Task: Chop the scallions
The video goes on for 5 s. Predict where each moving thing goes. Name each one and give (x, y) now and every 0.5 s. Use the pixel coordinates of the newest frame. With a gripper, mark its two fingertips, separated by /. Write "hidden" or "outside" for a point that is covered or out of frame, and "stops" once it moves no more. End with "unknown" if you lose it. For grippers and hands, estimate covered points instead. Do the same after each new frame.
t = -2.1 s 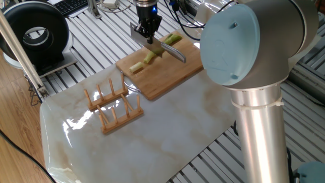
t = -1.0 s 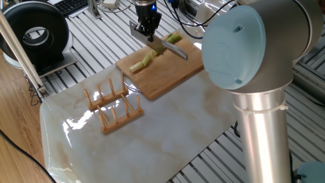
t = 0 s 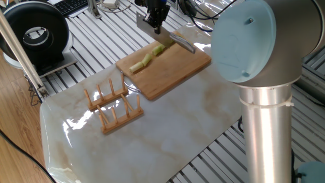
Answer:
steel cleaver: (162, 35) (166, 34) (168, 36) (168, 38) (167, 38) (167, 39) (167, 40) (166, 42) (166, 44) stops
gripper: (157, 33)/(157, 33) (162, 33)/(162, 33) (163, 35)/(163, 35) (163, 36)/(163, 36) (162, 37)/(163, 37) (162, 38)/(162, 38) (160, 39)/(161, 39) (161, 41)/(161, 41) (161, 43)/(161, 42) (160, 45)/(160, 45) (158, 44)/(158, 44)

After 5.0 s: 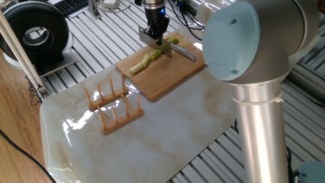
steel cleaver: (164, 45) (164, 45) (161, 43) (162, 45) (161, 45) (158, 43) (157, 42) (157, 42) (158, 41) (160, 37) (164, 34)
gripper: (158, 44)/(158, 44) (156, 43)/(156, 43) (157, 43)/(157, 43) (157, 45)/(157, 45) (156, 45)/(156, 44) (153, 42)/(154, 41) (151, 41)/(152, 41) (153, 42)/(153, 42) (152, 40)/(152, 40) (155, 35)/(155, 34) (160, 32)/(160, 32)

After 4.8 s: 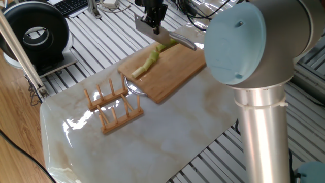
steel cleaver: (161, 34) (167, 33) (169, 34) (171, 34) (173, 34) (174, 34) (174, 34) stops
gripper: (157, 33)/(157, 33) (162, 32)/(162, 32) (164, 33)/(164, 33) (166, 33)/(166, 33) (168, 33)/(168, 33) (169, 34)/(169, 33) (168, 34)/(169, 34) stops

